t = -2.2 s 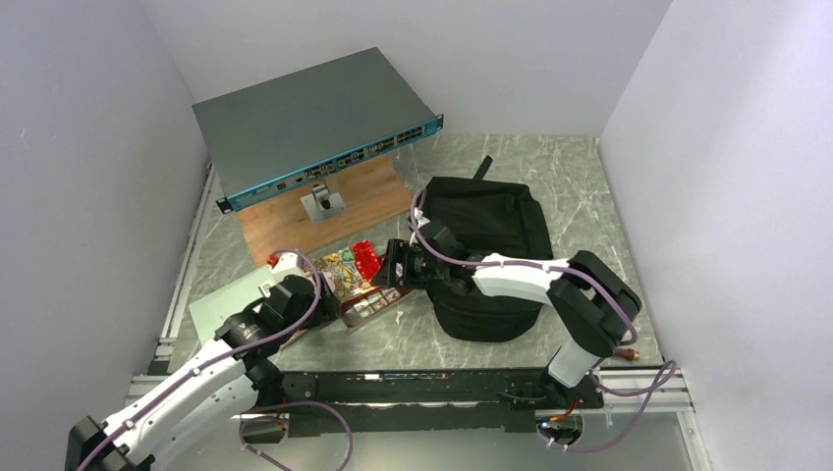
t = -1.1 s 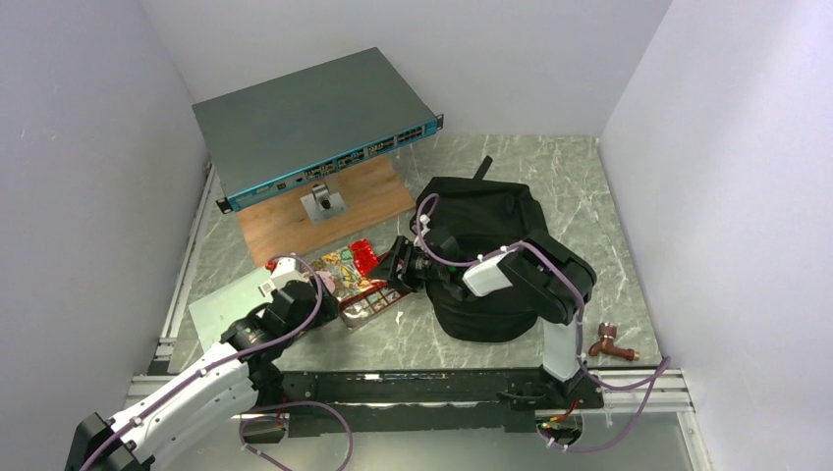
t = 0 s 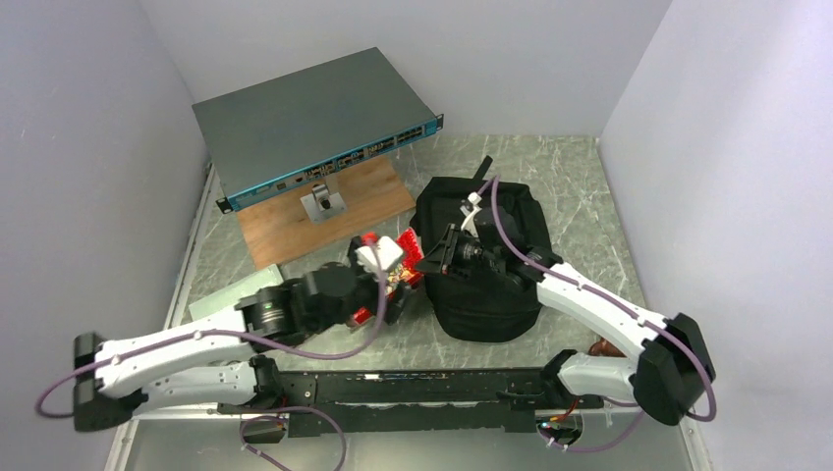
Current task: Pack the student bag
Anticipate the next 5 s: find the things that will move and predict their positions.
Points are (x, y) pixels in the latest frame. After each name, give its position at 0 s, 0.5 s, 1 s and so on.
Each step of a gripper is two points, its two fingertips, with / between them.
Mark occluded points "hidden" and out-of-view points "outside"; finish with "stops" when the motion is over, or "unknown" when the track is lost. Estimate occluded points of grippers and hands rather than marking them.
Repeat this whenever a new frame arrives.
green and red paperback book: (385, 263) (394, 254) (394, 242) (418, 224) (451, 211) (502, 213) (584, 230) (603, 237) (587, 259) (549, 263) (505, 262)
robot's left gripper: (384, 262)/(413, 289) (380, 270)/(394, 283) (377, 261)/(383, 264) (425, 222)/(428, 222) (447, 222)/(447, 221) (464, 230)/(465, 227) (466, 284)/(481, 310) (478, 298)/(483, 314) (485, 266)/(485, 266) (483, 217)/(483, 217) (504, 221)/(504, 221)
robot's right gripper: (417, 267)/(420, 269) (427, 257)/(430, 260) (433, 264)/(456, 261) (439, 273)/(445, 275) (462, 247)/(460, 251) (479, 246)/(480, 248) (575, 266)/(580, 269) (588, 276)/(593, 279) (579, 295)/(584, 298) (533, 332)/(537, 335) (496, 306)/(498, 310)

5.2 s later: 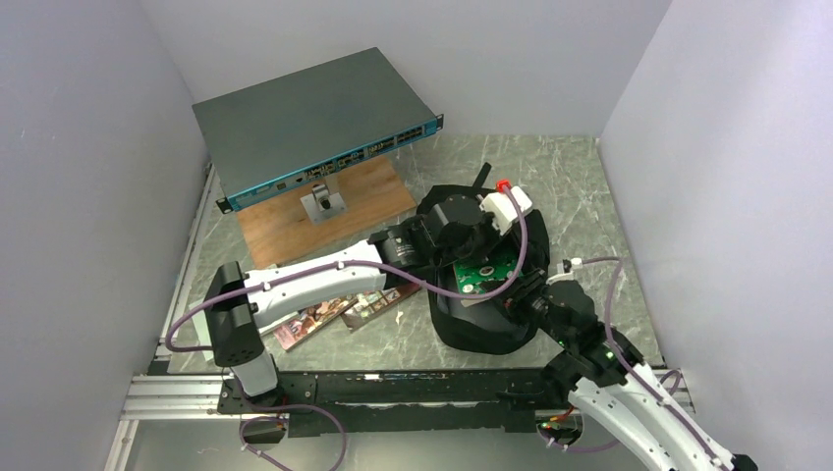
green and red paperback book: (484, 261) (481, 247) (480, 243) hidden hidden hidden hidden hidden hidden hidden hidden
robot's left gripper: (505, 229)/(505, 229) (497, 237)/(497, 237) (495, 234)/(495, 234) (496, 236)/(496, 236) (495, 234)/(495, 234) (492, 240)/(492, 240) (448, 278)/(466, 311) (370, 298)/(391, 310) (362, 305)/(375, 309) (366, 305)/(376, 307) (376, 294)/(404, 312)
robot's right gripper: (483, 284)/(485, 288) (473, 276)/(475, 280) (483, 265)/(493, 287) (485, 276)/(486, 277) (479, 250)/(485, 264) (502, 272)/(520, 293) (489, 234)/(523, 239) (400, 270)/(426, 269) (396, 281)/(424, 282) (401, 286)/(412, 290) (405, 278)/(408, 280)

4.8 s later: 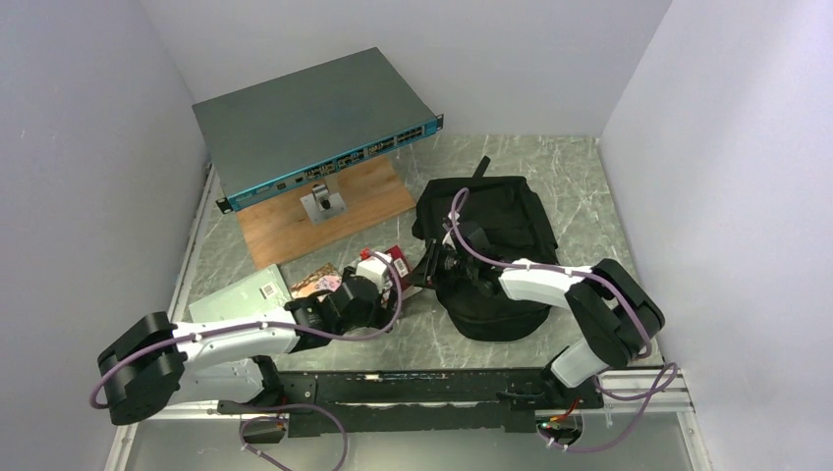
dark red book with picture grid: (377, 284) (379, 278) (381, 276) (392, 282) (412, 297) (447, 259) (616, 242) (635, 260) (612, 284) (536, 330) (514, 295)
robot's left gripper: (367, 297)/(396, 310) (374, 286)/(394, 298) (376, 293)/(376, 293) (381, 292)/(381, 292) (403, 307)/(404, 309) (395, 283)/(420, 313) (472, 279)/(491, 317) (495, 289)/(504, 321) (492, 270)/(492, 270) (490, 246)/(490, 246) (495, 254)/(495, 254)
robot's right gripper: (406, 280)/(411, 283) (405, 279)/(408, 280) (405, 271)/(426, 277) (416, 256)/(437, 273) (406, 282)/(424, 300) (446, 276)/(447, 277) (621, 255)/(622, 255) (663, 290)/(664, 291) (625, 299)/(626, 300) (543, 347)/(544, 348) (514, 298)/(514, 299)

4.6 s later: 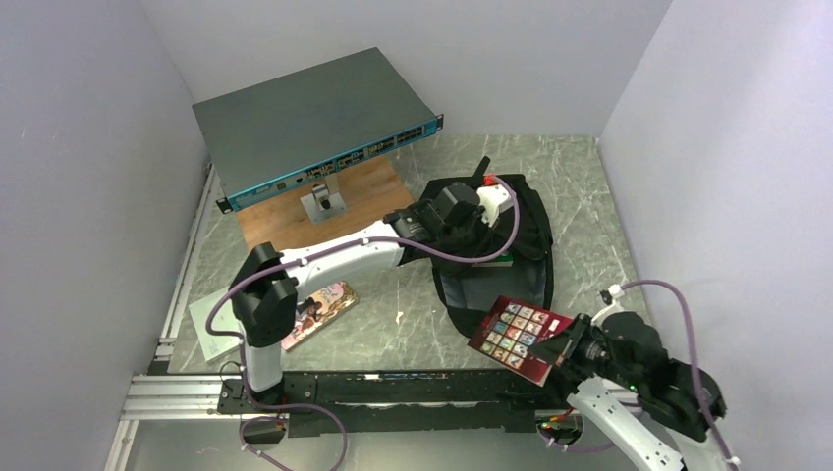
green and red paperback book: (485, 233) hidden (483, 250) (483, 250) (483, 250) hidden hidden (483, 250) hidden hidden hidden
dark red book with picture grid: (523, 340) (512, 283) (501, 264) (497, 259) (497, 264) hidden hidden hidden hidden hidden hidden
black backpack: (488, 256) (488, 274) stops
robot's left gripper: (491, 249)/(491, 249) (496, 256)/(496, 256) (503, 254)/(503, 254) (506, 254)/(506, 254) (505, 257)/(505, 257) (505, 259)/(505, 259) (505, 258)/(505, 258) (502, 260)/(503, 261) (448, 280)/(466, 311) (337, 303)/(373, 315) (308, 305)/(344, 300)
robot's right gripper: (531, 348)/(532, 349) (512, 288)/(513, 289) (499, 276)/(499, 276) (482, 268)/(493, 288) (488, 289)/(496, 300) (484, 276)/(484, 276) (478, 269)/(484, 275) (503, 289)/(521, 303) (523, 248)/(558, 259) (420, 260)/(450, 259) (369, 292)/(389, 293)

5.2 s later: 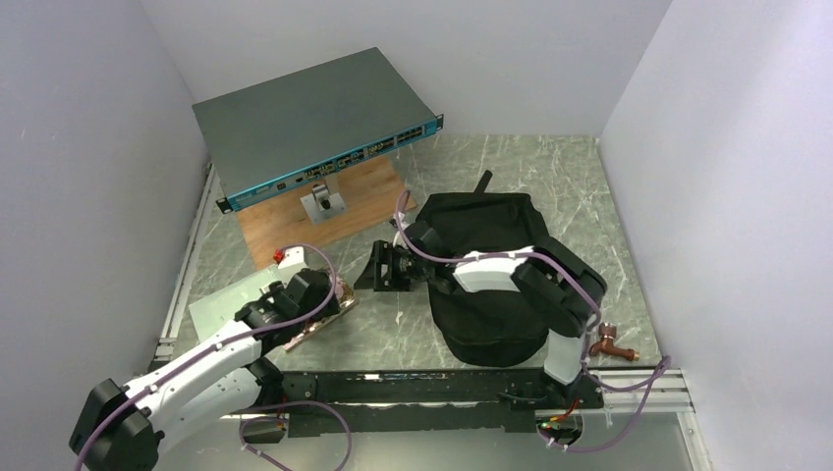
pink illustrated book: (310, 307) (311, 307) (323, 307) (340, 306) (351, 305) (355, 308) (363, 310) (416, 282) (473, 252) (533, 229) (621, 249)
robot's left gripper: (304, 307)/(333, 299) (313, 309)/(331, 304) (315, 309)/(343, 304) (340, 303)/(371, 311) (352, 298)/(357, 300) (356, 303)/(356, 303) (366, 308)/(366, 308) (371, 306)/(387, 319) (372, 286)/(397, 313) (442, 287)/(462, 321) (488, 310)/(499, 348)
robot's right gripper: (355, 286)/(373, 288) (349, 291)/(357, 293) (350, 294)/(350, 295) (367, 282)/(367, 282) (378, 281)/(380, 282) (385, 267)/(404, 280) (365, 279)/(387, 295) (374, 295)/(381, 301) (399, 285)/(400, 285) (545, 237)/(546, 238) (625, 267)/(626, 267)

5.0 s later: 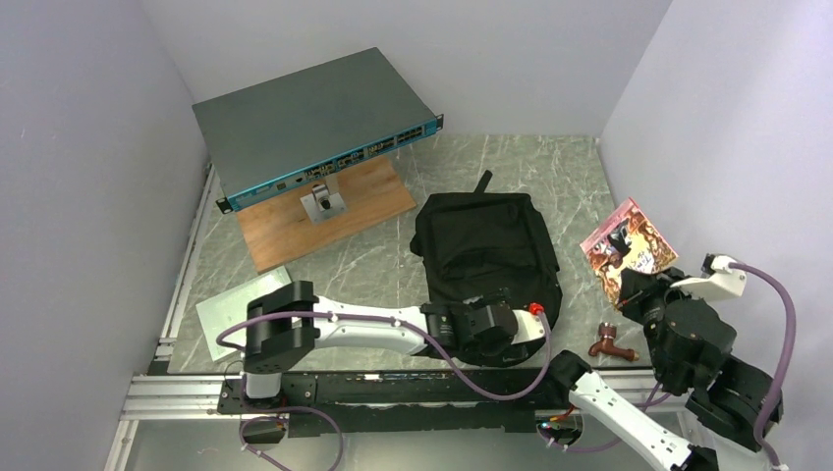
pink illustrated book: (629, 251) (618, 272) (565, 275) (512, 278) (504, 273) (498, 268) (492, 263) hidden hidden hidden hidden
robot's left gripper: (488, 309)/(499, 344) (493, 258)/(493, 258) (500, 235)/(500, 235) (503, 246)/(503, 246) (499, 251)/(499, 251) (499, 251)/(499, 251) (499, 252)/(499, 252) (499, 252)/(499, 252) (498, 253)/(498, 253) (482, 280)/(492, 297) (386, 280)/(414, 307)
robot's right gripper: (627, 269)/(628, 269) (627, 301)/(627, 302) (550, 323)/(551, 323) (515, 286)/(515, 287) (502, 275)/(502, 276) (476, 292)/(491, 310) (471, 286)/(480, 298) (467, 264)/(477, 277) (480, 289)/(505, 308) (578, 265)/(603, 281) (449, 241)/(483, 238)

